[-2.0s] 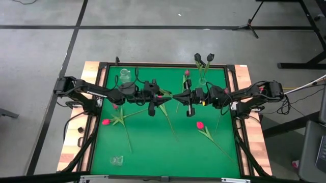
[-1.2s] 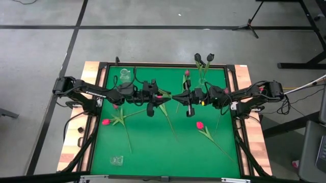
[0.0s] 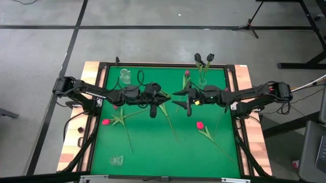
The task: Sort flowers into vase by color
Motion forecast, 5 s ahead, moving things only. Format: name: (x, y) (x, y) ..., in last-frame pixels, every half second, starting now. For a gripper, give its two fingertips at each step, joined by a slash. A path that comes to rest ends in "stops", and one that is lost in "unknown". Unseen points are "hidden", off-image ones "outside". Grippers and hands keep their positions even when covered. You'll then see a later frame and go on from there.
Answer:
black tulip: (168, 96) (170, 97) (172, 99) (172, 99) (172, 99) (172, 97) (183, 86) (206, 73) stops
robot's left gripper: (170, 98)/(170, 99) (169, 100)/(170, 100) (171, 99)/(171, 99) (171, 98)/(171, 99) (171, 98)/(171, 99) (170, 98)/(171, 100) (167, 97)/(168, 104) (167, 100)/(168, 107) (170, 105)/(171, 113) (169, 105)/(169, 113) (166, 105)/(165, 113)
robot's right gripper: (172, 101)/(173, 94) (173, 102)/(174, 94) (172, 104)/(172, 97) (171, 106)/(172, 98) (171, 104)/(171, 101) (170, 101)/(170, 100) (176, 87)/(176, 86) (200, 75)/(200, 75) (207, 73)/(207, 73) (206, 75)/(206, 75) (205, 75)/(205, 75)

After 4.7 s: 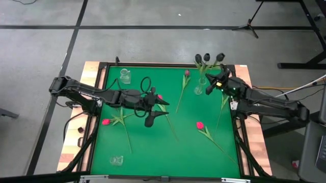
black tulip: (208, 72) (207, 76) (209, 77) stops
robot's left gripper: (169, 105)/(168, 113) (166, 105)/(165, 112) (166, 104)/(165, 112) (155, 103)/(155, 111) (140, 111)/(142, 118) (131, 113)/(136, 118) (121, 116)/(127, 118) (115, 114)/(122, 114) (118, 113)/(124, 113) (122, 112)/(122, 112) (128, 110)/(128, 110)
robot's right gripper: (206, 74)/(206, 74) (204, 76)/(206, 75) (204, 78)/(208, 75) (209, 85)/(214, 80) (207, 88)/(212, 83) (207, 89)/(211, 84) (207, 89)/(211, 84) (207, 89)/(211, 84) (207, 89)/(211, 84) (207, 89)/(211, 84) (204, 91)/(207, 86)

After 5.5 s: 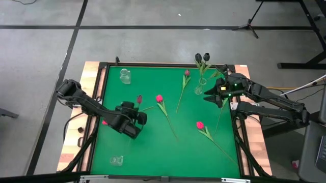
dusty pink tulip: (134, 121) (141, 116) (139, 117) (138, 121) (138, 122) (139, 122) (142, 125) (143, 126) (141, 130) (134, 136) (128, 142)
robot's left gripper: (138, 108)/(138, 108) (144, 106)/(144, 106) (140, 111)/(140, 111) (138, 116)/(138, 116) (140, 116)/(140, 116) (142, 117)/(142, 117) (149, 121)/(149, 121) (139, 118)/(140, 119) (120, 112)/(122, 116) (113, 102)/(114, 106) (107, 90)/(108, 93)
robot's right gripper: (203, 98)/(204, 94) (197, 108)/(195, 101) (161, 123)/(160, 114) (143, 132)/(141, 122) (139, 130)/(138, 120) (139, 131)/(138, 122) (139, 128)/(139, 127) (140, 129)/(140, 129) (139, 137)/(139, 136) (128, 145)/(128, 145) (124, 144)/(124, 144)

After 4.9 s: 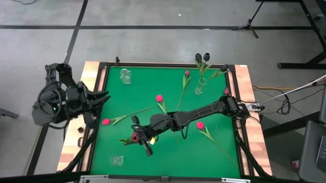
dusty pink tulip: (128, 142) (127, 143) (125, 146) (122, 150) (122, 152) (122, 153) (122, 154) (122, 154) (122, 154) (123, 154) (126, 150)
robot's right gripper: (124, 144)/(124, 144) (123, 145)/(123, 145) (123, 147)/(123, 147) (120, 150)/(120, 150) (120, 154)/(120, 154) (120, 155)/(120, 155) (120, 155)/(120, 155) (119, 156)/(119, 155) (119, 156)/(118, 155) (123, 158)/(117, 150) (134, 146)/(128, 137)

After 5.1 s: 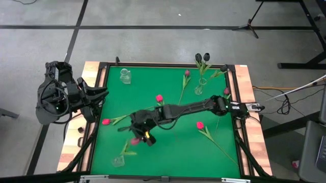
dusty pink tulip: (126, 149) (119, 143) stops
dusty pink tulip: (183, 90) (183, 90) (183, 90) hidden hidden hidden (160, 74) (152, 81) (145, 91) (142, 96) (142, 97)
robot's left gripper: (107, 89)/(108, 92) (107, 89)/(108, 92) (109, 94)/(110, 97) (110, 93)/(110, 97) (109, 92)/(110, 96) (109, 91)/(110, 94) (113, 91)/(114, 94) (119, 99)/(120, 102) (129, 106)/(129, 109) (138, 103)/(138, 106) (145, 104)/(145, 106)
robot's right gripper: (136, 141)/(130, 131) (153, 110)/(151, 100) (177, 100)/(175, 91) (185, 96)/(180, 89) (182, 95)/(181, 93) (177, 88)/(177, 88) (163, 78)/(163, 78) (149, 86)/(149, 86) (144, 99)/(144, 99) (142, 108)/(142, 108) (142, 108)/(142, 108)

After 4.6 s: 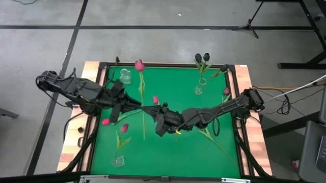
robot's left gripper: (140, 104)/(140, 107) (145, 103)/(145, 105) (146, 104)/(145, 106) (146, 104)/(146, 104) (146, 102)/(146, 103) (141, 99)/(141, 100) (146, 103)/(146, 103) (147, 104)/(147, 104) stops
robot's right gripper: (142, 107)/(142, 107) (142, 108)/(142, 108) (142, 108)/(142, 108) (144, 105)/(144, 105) (146, 103)/(145, 103) (163, 85)/(164, 79) (159, 108)/(159, 97) (148, 112)/(148, 103) (145, 114)/(145, 104) stops

